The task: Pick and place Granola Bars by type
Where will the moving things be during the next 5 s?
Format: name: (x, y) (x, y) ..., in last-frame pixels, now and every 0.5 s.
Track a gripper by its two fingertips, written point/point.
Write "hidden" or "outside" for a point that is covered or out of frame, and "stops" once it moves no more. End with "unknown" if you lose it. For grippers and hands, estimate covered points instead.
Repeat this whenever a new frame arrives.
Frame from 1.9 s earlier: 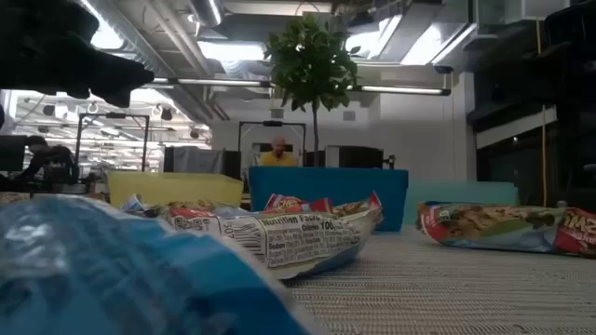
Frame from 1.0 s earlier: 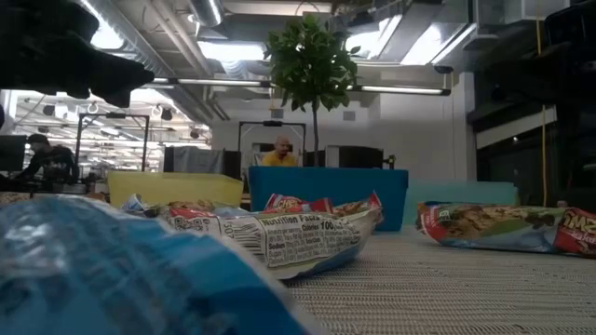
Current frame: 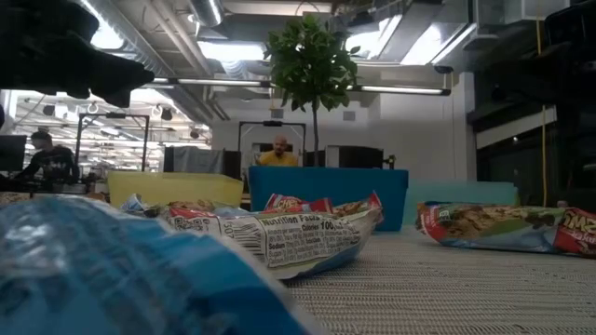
robot's left gripper: (152, 76)/(143, 70) (152, 76)/(143, 70) (152, 76)/(143, 70) (152, 76)/(143, 70) (156, 73)/(149, 68) (156, 73)/(148, 67) (164, 72)/(161, 70) (163, 59)/(160, 56) stops
robot's right gripper: (487, 74)/(486, 74) (487, 74)/(486, 74) (487, 74)/(486, 74) (487, 74)/(486, 74) (487, 74)/(486, 74) (487, 66)/(486, 67) (480, 34)/(474, 40) (443, 12)/(433, 29) (435, 7)/(417, 27) (409, 74)/(398, 87) (434, 160)/(429, 159)

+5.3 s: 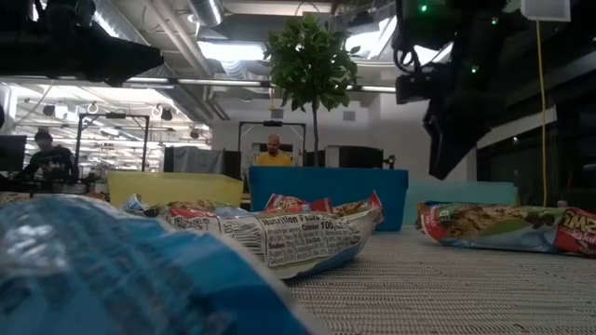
blue granola bar: hidden hidden hidden hidden hidden hidden hidden hidden hidden (467, 209) (458, 157)
robot's right gripper: (438, 181)/(433, 178) (439, 203)/(431, 195) (442, 224)/(434, 212) (446, 229)/(436, 216) (419, 201)/(408, 189) (424, 201)/(414, 188) (442, 216)/(432, 201) (435, 218)/(428, 203) (433, 216)/(431, 212) (423, 206)/(423, 205) (420, 145)/(420, 145)

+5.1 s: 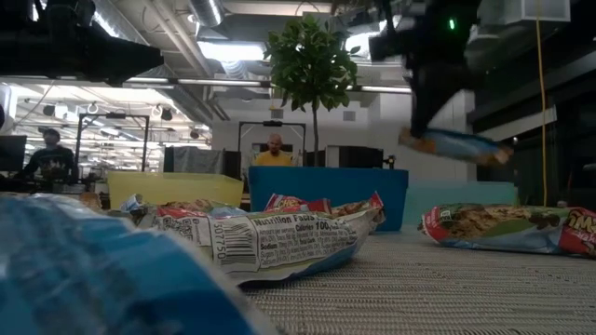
blue granola bar: (456, 147) (399, 96) (342, 53) (296, 42) (275, 32) (254, 21) (250, 17) (250, 15) (247, 14) (234, 16) (222, 19)
robot's left gripper: (163, 59)/(160, 54) (163, 59)/(160, 54) (163, 59)/(160, 54) (163, 58)/(160, 52) (160, 35)/(153, 22) (187, 30)/(175, 7) (237, 12)/outside (262, 10)/outside outside (259, 9)/(259, 9) (231, 7)/(231, 6)
robot's right gripper: (414, 130)/(414, 130) (359, 53)/(359, 53) (315, 20)/(315, 20) (274, 23)/(274, 23) outside outside outside outside outside outside outside

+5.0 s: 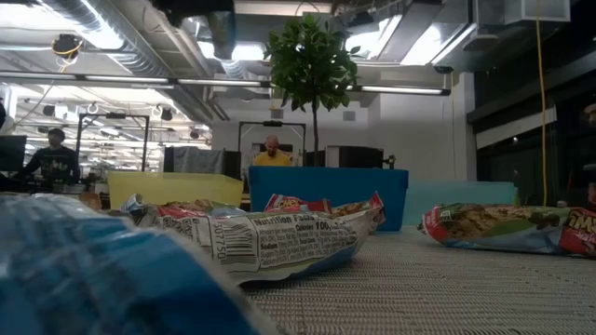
blue granola bar: (222, 19) (198, 18) (199, 52) (197, 109) (185, 150) (183, 167) hidden hidden hidden hidden hidden
robot's left gripper: (231, 7)/(231, 6) (205, 4)/(206, 4) (211, 59)/(211, 59) (210, 121)/(210, 121) (190, 157)/(191, 157) (186, 169)/(187, 170) (188, 155)/(192, 157) (218, 71)/(219, 64) (180, 46)/(171, 35) (158, 53)/(147, 45) (140, 32)/(127, 24)
robot's right gripper: outside outside outside outside outside (385, 14)/(385, 14) stops

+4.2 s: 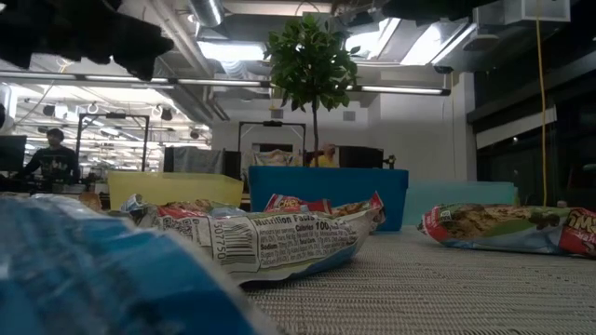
robot's left gripper: (172, 42)/(160, 33) (149, 36)/(135, 26) (140, 55)/(128, 48) (141, 64)/(129, 58) stops
robot's right gripper: (384, 11)/(384, 12) (384, 11)/(384, 12) (381, 4)/(380, 4) (373, 2)/(372, 2) (374, 6)/(373, 6) (373, 3)/(372, 3) (370, 12)/(370, 12) (360, 37)/(360, 37) (393, 72)/(388, 74) outside/(430, 17) (498, 39)/(454, 72)

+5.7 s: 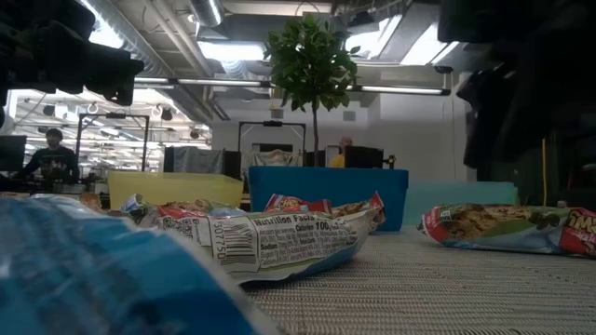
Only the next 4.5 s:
robot's right gripper: (497, 164)/(467, 169) (493, 164)/(466, 170) (493, 163)/(465, 169) (493, 162)/(465, 169) (492, 161)/(464, 168) (491, 160)/(464, 168) (489, 159)/(465, 169) (487, 158)/(466, 169) (512, 232)/(487, 226) (520, 249)/(492, 239)

